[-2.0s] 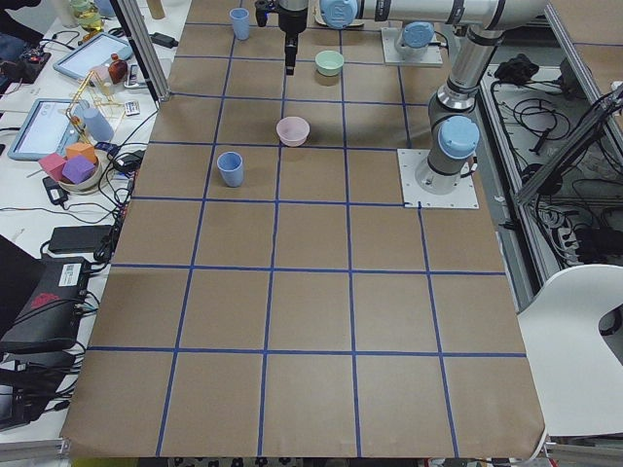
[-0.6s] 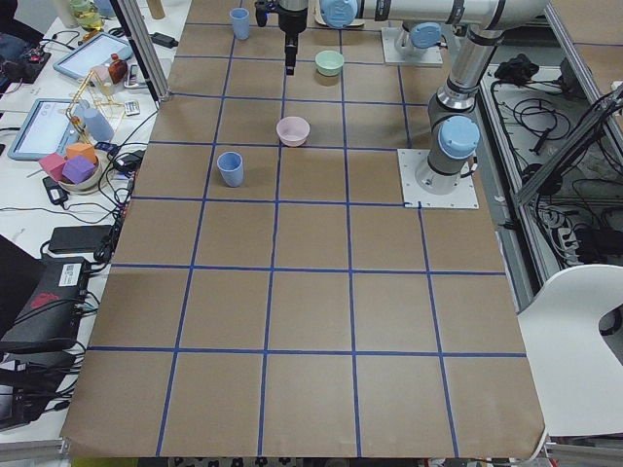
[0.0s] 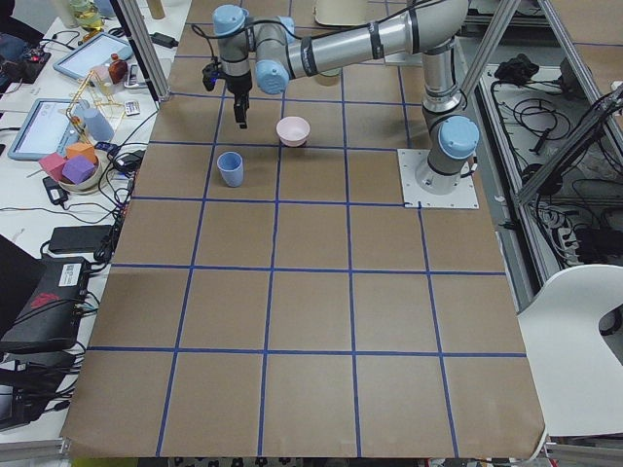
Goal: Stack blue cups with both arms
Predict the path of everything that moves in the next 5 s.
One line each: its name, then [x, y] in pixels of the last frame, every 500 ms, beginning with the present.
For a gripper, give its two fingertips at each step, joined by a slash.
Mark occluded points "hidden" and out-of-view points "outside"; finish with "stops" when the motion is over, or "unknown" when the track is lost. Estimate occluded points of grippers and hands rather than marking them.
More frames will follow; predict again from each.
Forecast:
blue cup: [231, 169] [230, 167] [230, 164] [240, 144] [255, 116] [269, 88] [272, 84] stops
right gripper: [243, 128]/[238, 122] [237, 139]/[234, 134] [231, 151]/[229, 146] [240, 134]/[238, 130] [255, 105]/[253, 102] [269, 77]/[269, 74] [281, 69]/[279, 64] [292, 63]/[289, 57] [298, 66]/[295, 60] [300, 73]/[299, 67] [299, 74]/[298, 68]

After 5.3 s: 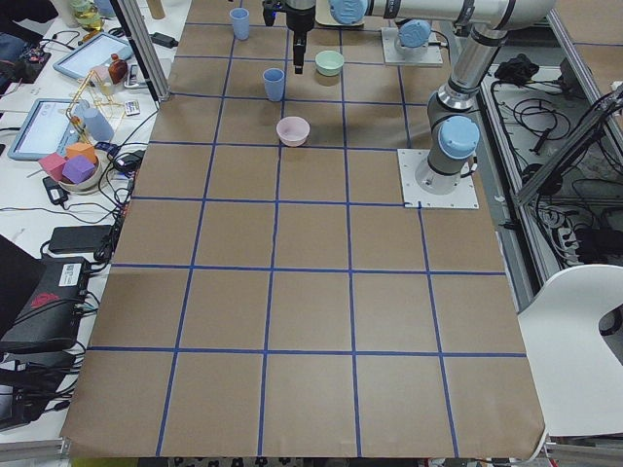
blue cup: [239, 23] [239, 23] [239, 23] [239, 23] [246, 29] [255, 37] [263, 44] [270, 54] [271, 58] [272, 64] [273, 74]
left gripper: outside [236, 11]/[240, 7] [237, 13]/[240, 9] [239, 15]/[240, 12] [246, 21]/[247, 18] [255, 28]/[255, 24] [263, 34]/[263, 30] [270, 44]/[269, 40] [271, 49]/[270, 45] [272, 54]/[271, 49] [274, 60]/[271, 54]

